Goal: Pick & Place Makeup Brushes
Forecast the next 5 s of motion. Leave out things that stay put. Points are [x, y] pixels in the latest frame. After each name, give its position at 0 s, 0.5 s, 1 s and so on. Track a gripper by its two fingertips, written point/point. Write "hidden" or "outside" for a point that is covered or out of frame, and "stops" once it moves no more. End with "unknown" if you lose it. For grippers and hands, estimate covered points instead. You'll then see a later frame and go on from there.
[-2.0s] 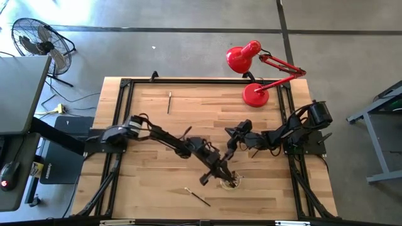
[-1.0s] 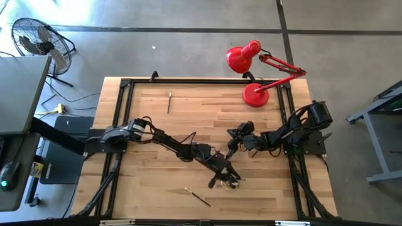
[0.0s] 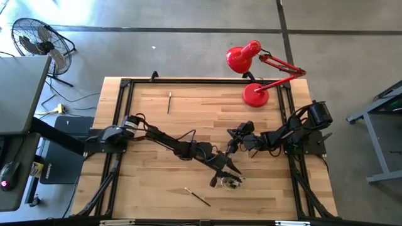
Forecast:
makeup brush: [169, 103] [169, 103] [169, 103] [169, 103] [169, 103] [169, 103] [169, 103] [168, 102] [170, 105] [179, 115] [188, 129]
robot's left gripper: [241, 175]/[240, 179] [239, 169]/[237, 172] [217, 149]/[217, 149] [184, 114]/[184, 114] [172, 90]/[175, 92] [170, 87]/[173, 89] [168, 91]/[172, 93] [169, 92]/[172, 93] [177, 95]/[177, 95] [187, 100]/[187, 100] [195, 113]/[195, 113]

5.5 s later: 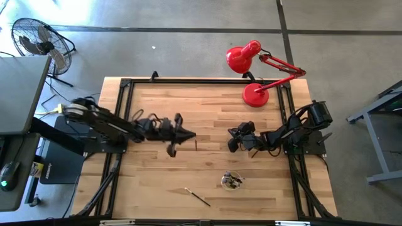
makeup brush: [196, 142] [216, 164] [231, 174] [233, 179] stops
robot's left gripper: [196, 134]/[196, 134] [216, 159]/[216, 159] [235, 169]/[235, 169] [238, 176]/[238, 176] [237, 178]/[236, 179] [239, 172]/[236, 178] [224, 152]/[223, 158] [199, 145]/[199, 146] [179, 139]/[179, 139] [176, 136]/[176, 136] [175, 137]/[175, 137]
robot's right gripper: [228, 131]/[228, 131] [229, 128]/[229, 128] [228, 128]/[228, 128] [228, 130]/[228, 130] [228, 130]/[228, 130] [228, 130]/[228, 130] [228, 130]/[228, 130] [227, 130]/[227, 130] [224, 129]/[224, 129] [222, 128]/[222, 128] [262, 138]/[262, 138]

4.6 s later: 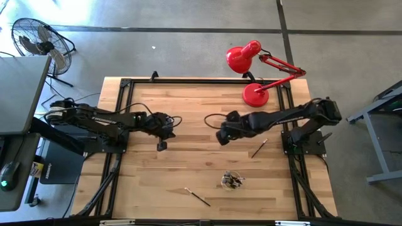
makeup brush: [260, 148] [260, 148] [260, 148] [261, 148] [264, 148] [261, 146] [257, 147] [253, 148] [250, 149] stops
robot's right gripper: [228, 130]/[228, 130] [263, 140]/[265, 140] [267, 140]/[271, 141] [266, 139]/[269, 140] [266, 137]/[267, 137] [257, 137]/[257, 137] [245, 136]/[246, 136] [242, 138]/[242, 138] [236, 134]/[236, 134] [237, 135]/[238, 135] [241, 134]/[244, 132]

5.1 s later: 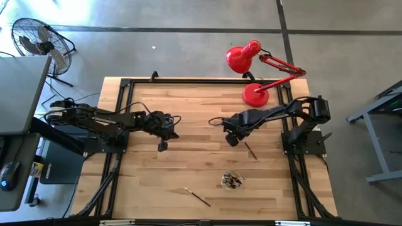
makeup brush: [249, 149] [249, 149] [248, 149] [248, 150] [250, 155] [252, 158] stops
robot's right gripper: [240, 135]/[243, 132] [240, 134]/[242, 132] [241, 138]/[243, 136] [242, 141]/[242, 140] [239, 138]/[239, 138] [242, 139]/[242, 139] [242, 139]/[244, 138] [242, 144]/[245, 141] stops

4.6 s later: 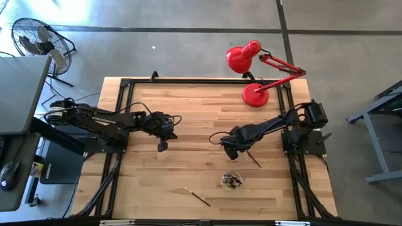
makeup brush: [253, 158] [253, 156] hidden [239, 152] [238, 161] [233, 173] [230, 179] stops
robot's left gripper: [177, 138]/[177, 138] [177, 138]/[177, 138] [178, 138]/[178, 138] [179, 137]/[179, 137] [180, 140]/[180, 140] [180, 140]/[180, 140] [180, 140]/[180, 140] [180, 140]/[180, 140] [180, 140]/[180, 140] [170, 146]/[170, 146] [170, 145]/[170, 145]
robot's right gripper: [244, 146]/[244, 146] [245, 143]/[245, 143] [242, 140]/[242, 140] [239, 143]/[239, 143] [239, 153]/[239, 153] [235, 169]/[235, 169] [231, 174]/[231, 174] [232, 175]/[233, 173] [227, 167]/[229, 163] [210, 158]/[210, 158] [192, 167]/[192, 167]

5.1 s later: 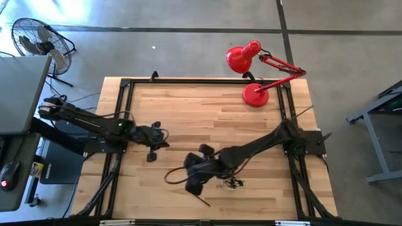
robot's left gripper: [169, 146]/[169, 146] [163, 152]/[163, 153] stops
robot's right gripper: [189, 169]/[189, 169] [187, 181]/[187, 181] [187, 182]/[188, 182] [186, 188]/[187, 184] [185, 193]/[186, 188] [188, 191]/[188, 191] [187, 184]/[187, 184] [191, 169]/[191, 169] [207, 162]/[207, 162] [217, 166]/[217, 166] [223, 167]/[223, 167]

